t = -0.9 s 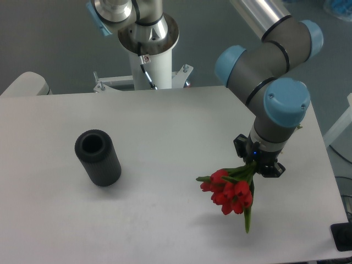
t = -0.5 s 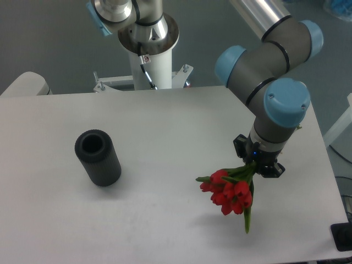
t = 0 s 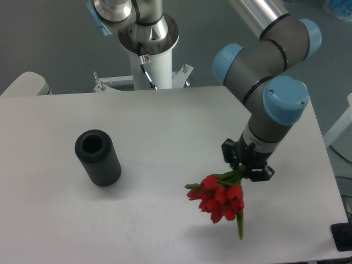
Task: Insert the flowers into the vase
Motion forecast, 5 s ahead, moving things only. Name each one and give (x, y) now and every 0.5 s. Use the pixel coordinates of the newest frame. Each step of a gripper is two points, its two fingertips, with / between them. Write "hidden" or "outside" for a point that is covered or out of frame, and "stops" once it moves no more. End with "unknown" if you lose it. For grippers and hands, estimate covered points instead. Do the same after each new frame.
red tulip bouquet: (226, 190) (184, 193) (135, 186) (113, 158) (106, 145) (98, 131) (91, 117) (90, 123) (88, 129) (88, 135) (85, 139)
gripper: (239, 175)/(238, 174) (193, 180)/(193, 180) (136, 180)/(136, 180) (108, 164)/(108, 164) (99, 139)/(99, 139) (92, 131)/(91, 129) (83, 133)/(82, 130) (83, 141)/(79, 133) (88, 147)/(81, 135) (96, 154)/(81, 127) (105, 156)/(88, 125)

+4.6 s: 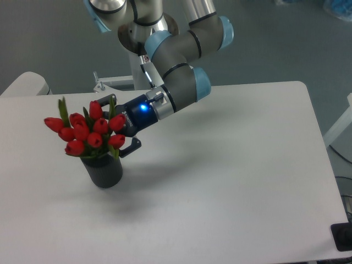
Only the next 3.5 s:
red tulip bouquet: (89, 136) (85, 139) (80, 143) (78, 144) stops
black ribbed cylindrical vase: (100, 160) (101, 163) (102, 167) stops
gripper: (98, 155)/(82, 124) (106, 155)/(89, 125) (103, 153)/(87, 123) (104, 153)/(87, 123) (136, 156)/(116, 128) (195, 169)/(171, 145) (237, 174)/(211, 153) (257, 172)/(231, 151)

